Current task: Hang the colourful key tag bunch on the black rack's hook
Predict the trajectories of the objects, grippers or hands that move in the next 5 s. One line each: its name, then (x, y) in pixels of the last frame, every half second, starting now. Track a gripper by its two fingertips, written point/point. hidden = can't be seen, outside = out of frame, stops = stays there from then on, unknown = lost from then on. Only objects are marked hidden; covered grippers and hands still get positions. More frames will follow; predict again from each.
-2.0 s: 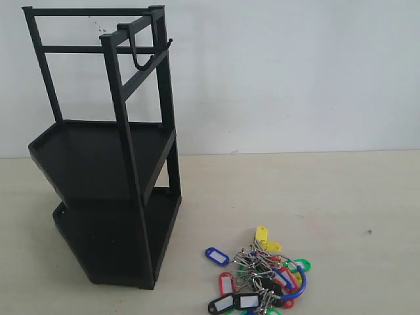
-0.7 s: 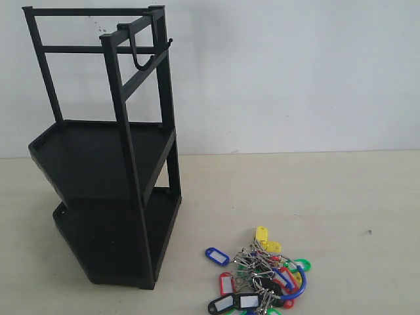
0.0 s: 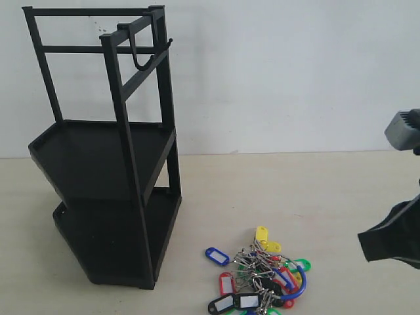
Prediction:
colourful key tag bunch: (260, 276) (260, 276) (260, 276) (260, 276) (258, 276) (253, 276) (251, 277) (248, 279) (255, 273) (264, 257) (273, 223)
robot's right gripper: (368, 244)/(368, 244) (315, 291)/(345, 289) (289, 273)/(317, 274) (288, 278)/(315, 281) (279, 285)/(306, 285) (275, 283)/(298, 283) (275, 282)/(299, 284) (285, 282)/(288, 282) (283, 244)/(286, 244) (285, 210)/(288, 210) (292, 172)/(295, 172)

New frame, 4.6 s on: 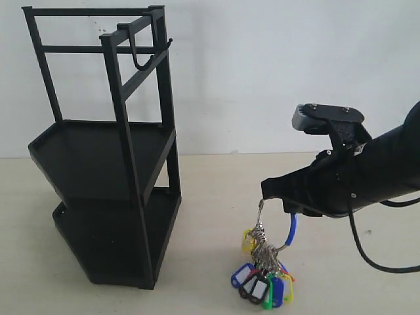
colourful key tag bunch: (266, 253) (275, 215) (275, 167) (231, 138) (187, 108) (184, 107) (180, 105) (176, 106) (177, 118) (175, 122) (173, 126)
robot's right gripper: (286, 205)/(289, 205) (295, 163)/(297, 163) (297, 112)/(300, 112) (250, 71)/(253, 71) (199, 41)/(202, 40) (194, 46)/(198, 45) (179, 42)/(183, 41) (180, 38)/(184, 36) (176, 58)/(179, 57) (174, 66)/(177, 64) (159, 75)/(162, 74)

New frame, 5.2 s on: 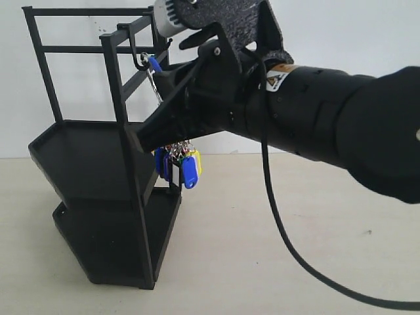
colourful key tag bunch: (172, 128) (152, 135) stops
robot's right gripper: (156, 82)/(162, 79) (138, 97)/(178, 77) (191, 105)/(229, 89) (215, 149)/(253, 130) (211, 268)/(247, 236) (211, 261)/(246, 230) (232, 232)/(233, 232) (373, 188)/(373, 188) outside outside outside

